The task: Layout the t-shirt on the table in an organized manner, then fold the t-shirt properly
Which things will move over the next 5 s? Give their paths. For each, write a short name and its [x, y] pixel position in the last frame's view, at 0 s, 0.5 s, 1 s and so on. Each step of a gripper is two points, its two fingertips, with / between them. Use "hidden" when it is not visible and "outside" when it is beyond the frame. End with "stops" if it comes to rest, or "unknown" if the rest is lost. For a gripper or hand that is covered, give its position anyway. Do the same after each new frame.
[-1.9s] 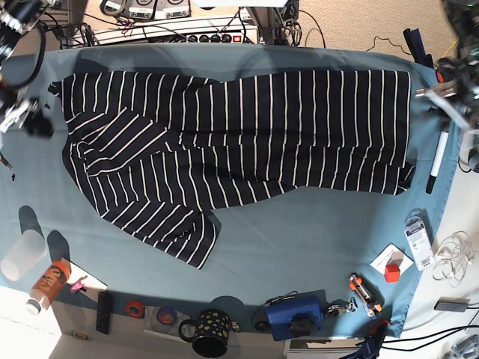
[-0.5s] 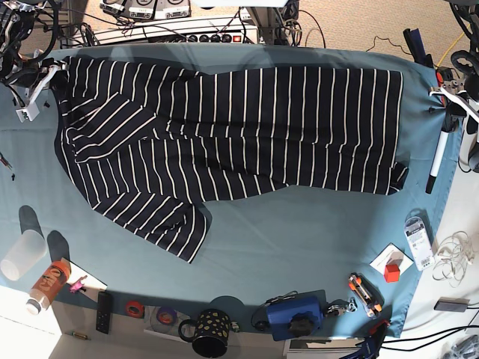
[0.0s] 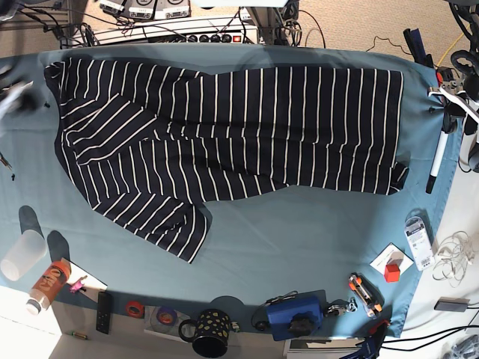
robot's left gripper: [469, 135]/[450, 134] [462, 137]/[443, 135] [456, 138]/[438, 135] [456, 138]/[438, 135] [457, 141]/[438, 138] [457, 142]/[439, 138] [457, 142]/[439, 138] [457, 143]/[439, 139] [458, 151]/[439, 147] [391, 197]/[373, 190] [373, 195]/[371, 194]
robot's right gripper: [39, 100]/[30, 102] [35, 179]/[23, 182] [90, 201]/[79, 202] [99, 178]/[99, 178] [76, 164]/[76, 164] [90, 127]/[90, 128] [56, 192]/[46, 197] [98, 217]/[89, 217] [136, 205]/[127, 206] [139, 201]/[130, 201] [139, 200]/[130, 200]

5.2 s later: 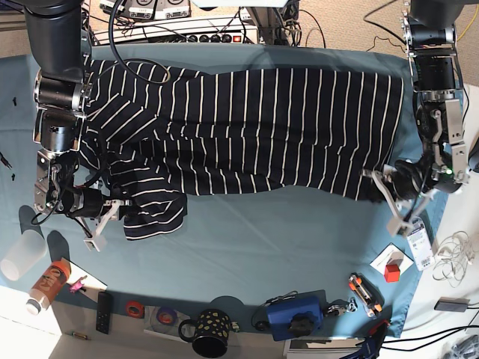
navy white-striped t-shirt: [219, 135] [219, 137] [213, 132] [213, 132] [213, 132] [215, 134] [226, 143] [227, 143] [224, 153] [229, 175] [229, 181]
robot's left gripper: [372, 203]/[370, 202] [371, 159]/[370, 158] [389, 122]/[372, 114] [415, 167]/[395, 158] [399, 166]/[378, 159] [391, 156]/[390, 156] [401, 218]/[400, 218] [397, 214]/[396, 213] [391, 226]/[390, 225] [375, 277]/[374, 276] [378, 281]/[377, 281]
robot's right gripper: [139, 199]/[130, 200] [138, 199]/[130, 199] [138, 200]/[130, 200] [138, 200]/[130, 200] [138, 200]/[130, 200] [138, 200]/[130, 200] [138, 206]/[130, 206] [139, 211]/[138, 211] [118, 253]/[117, 253] [101, 260]/[100, 260] [88, 264]/[87, 263]

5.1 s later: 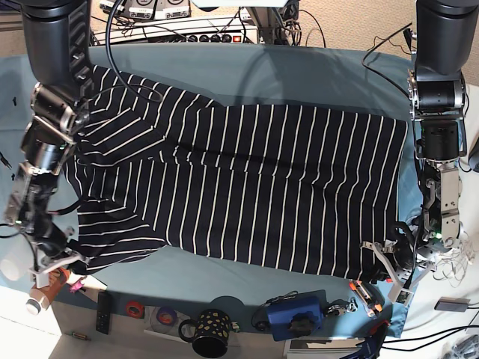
navy white-striped t-shirt: [228, 182] [224, 175] [222, 165] [220, 154] [219, 142] [219, 138] stops
robot's left gripper: [378, 280]/[377, 280] [388, 265]/[387, 265] [379, 243]/[378, 243] [377, 198]/[376, 198] [383, 197]/[382, 197] [395, 191]/[394, 191] [394, 166]/[394, 166] [403, 160]/[393, 157] [413, 176]/[397, 172] [403, 162]/[387, 160] [392, 159]/[379, 158]
robot's right gripper: [88, 266]/[88, 265] [72, 255]/[71, 255] [82, 248]/[81, 248] [84, 189]/[83, 189] [56, 160]/[56, 160] [54, 155]/[53, 155] [63, 120]/[62, 120] [75, 107]/[74, 107] [77, 115]/[66, 116] stops

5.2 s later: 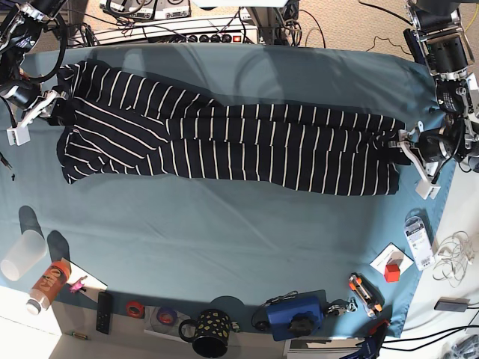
navy white-striped t-shirt: [219, 137] [219, 136] [243, 141] [228, 139] [212, 137] [195, 135] [188, 134] stops
robot's left gripper: [391, 159]/[380, 159] [383, 160]/[381, 160] [416, 180]/[414, 180] [384, 173]/[381, 172] [314, 156]/[311, 153] [235, 160]/[232, 157] [208, 148]/[206, 145] [194, 162]/[182, 146] [219, 186]/[208, 176] [229, 139]/[224, 135] [204, 121]/[200, 117]
robot's right gripper: [77, 115]/[66, 116] [77, 115]/[66, 116] [77, 116]/[66, 116] [75, 122]/[65, 122] [76, 122]/[65, 122] [80, 120]/[70, 121] [79, 121]/[69, 121] [76, 129]/[65, 130] stops

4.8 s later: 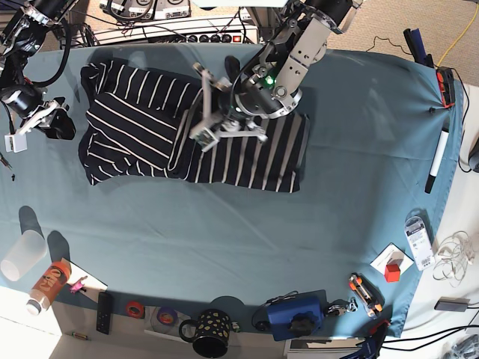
navy white-striped t-shirt: [186, 132] [186, 132] [184, 132] [184, 132] [184, 132] [187, 133] [191, 134] [169, 141] [132, 150] [140, 152] [158, 152]
robot's left gripper: [205, 121]/[200, 117] [240, 170]/[234, 166] [297, 166]/[291, 163] [295, 166]/[290, 164] [295, 166]/[289, 163] [293, 165]/[287, 163] [292, 165]/[287, 163] [276, 157]/[271, 154] [267, 164]/[261, 161] [330, 167]/[324, 166] [326, 161]/[320, 160]
robot's right gripper: [76, 130]/[65, 130] [78, 135]/[68, 136] [71, 140]/[60, 141] [80, 119]/[65, 121] [89, 124]/[80, 121] [119, 119]/[110, 117] [152, 119]/[141, 121] [123, 135]/[121, 136] [58, 160]/[54, 160] [98, 160]/[94, 161] [152, 158]/[148, 160]

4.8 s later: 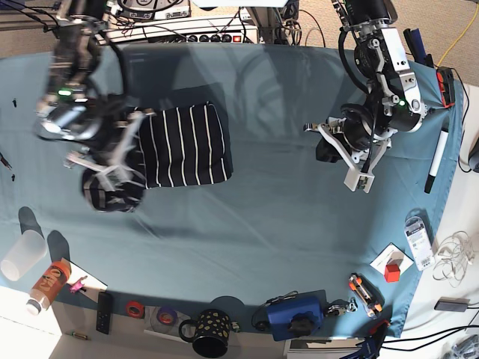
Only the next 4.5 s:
navy white-striped t-shirt: [153, 152] [166, 151] [170, 153] [171, 153] [172, 152] [174, 151] [175, 148] stops
robot's left gripper: [326, 161]/[321, 161] [326, 161]/[320, 160] [326, 163]/[320, 162] [326, 162]/[320, 162] [325, 163]/[320, 162] [324, 163]/[318, 162] [323, 165]/[317, 164] [323, 165]/[317, 164] [266, 176]/[261, 173] [204, 185]/[199, 180]
robot's right gripper: [139, 153]/[135, 156] [172, 142]/[159, 152] [209, 153]/[195, 167] [118, 175]/[117, 175] [185, 139]/[185, 139] [203, 168]/[203, 168] [180, 117]/[179, 118] [221, 101]/[221, 101] [145, 160]/[145, 160] [145, 159]/[144, 160]

